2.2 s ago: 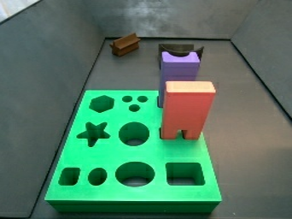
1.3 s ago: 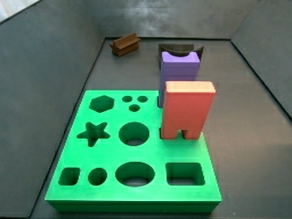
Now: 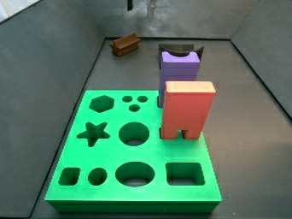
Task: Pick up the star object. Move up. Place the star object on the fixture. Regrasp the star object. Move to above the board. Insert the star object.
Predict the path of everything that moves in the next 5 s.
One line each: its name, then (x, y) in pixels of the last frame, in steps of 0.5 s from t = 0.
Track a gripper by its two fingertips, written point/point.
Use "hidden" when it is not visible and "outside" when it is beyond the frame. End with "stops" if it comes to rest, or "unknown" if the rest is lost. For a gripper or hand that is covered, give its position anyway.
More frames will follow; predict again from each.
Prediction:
brown star-shaped peg: (125, 44) (125, 44) (125, 44) (125, 44) (124, 44) (123, 44) (122, 43) (122, 39) (122, 27) (121, 15) (120, 3)
gripper: (151, 17)/(132, 11) (149, 27)/(132, 20) (145, 35)/(131, 28) (140, 42)/(127, 34) (139, 50)/(126, 41) (134, 48)/(128, 44) (133, 48)/(128, 44) (134, 42)/(128, 39) (134, 32)/(128, 29) (134, 20)/(128, 17) (134, 5)/(127, 3)

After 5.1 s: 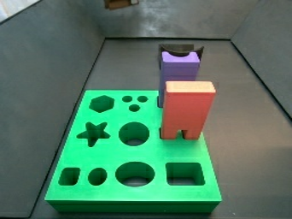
brown star-shaped peg: (120, 1) (135, 1) (151, 1) (165, 1) (176, 3) (182, 0) (184, 3) (182, 21) (182, 37) (182, 42) (183, 42)
gripper: (133, 2)/outside outside outside outside (181, 2)/(167, 3) (187, 3)/(173, 3) (189, 7)/(175, 6) (185, 32)/(173, 31) (184, 51)/(173, 50) (190, 55)/(169, 54) (195, 42)/(169, 41)

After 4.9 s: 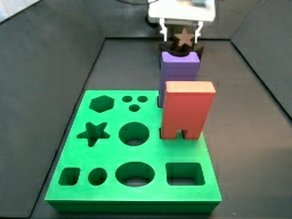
gripper: (194, 46)/(168, 44) (198, 26)/(170, 24) (205, 9)/(174, 5) (209, 3)/outside (207, 3)/outside (206, 1)/outside outside outside (200, 7)/(169, 6) (195, 30)/(167, 30) (192, 46)/(166, 47)

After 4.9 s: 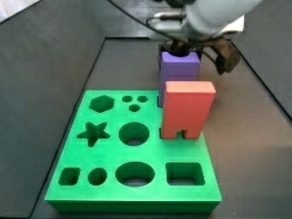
brown star-shaped peg: (183, 42) (183, 42) (183, 40) (184, 24) (184, 7) (183, 0) hidden hidden hidden hidden hidden
gripper: (193, 43)/(166, 44) (193, 49)/(167, 49) (187, 47)/(175, 47) (190, 27)/(177, 27) (193, 4)/(179, 3) outside outside outside outside outside outside

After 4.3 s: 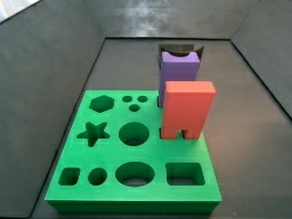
brown star-shaped peg: hidden hidden (135, 2) (129, 14) (120, 29) (105, 49) (92, 68) (88, 81) (89, 92) (83, 100) (82, 105)
gripper: outside outside outside outside (135, 20)/(106, 18) (118, 52)/(93, 50) (101, 69)/(77, 65) (97, 84)/(73, 79) (98, 96)/(76, 90) (94, 103)/(72, 96) (90, 108)/(70, 99)

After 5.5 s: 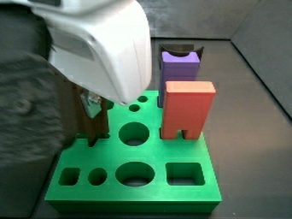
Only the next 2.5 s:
brown star-shaped peg: (86, 109) (88, 112) (88, 116) (89, 119) (89, 123) (89, 125)
gripper: (94, 112)/(75, 102) (96, 115)/(77, 105) (96, 119)/(78, 110) (94, 122)/(77, 112) (97, 127)/(81, 115) (97, 128)/(82, 116)

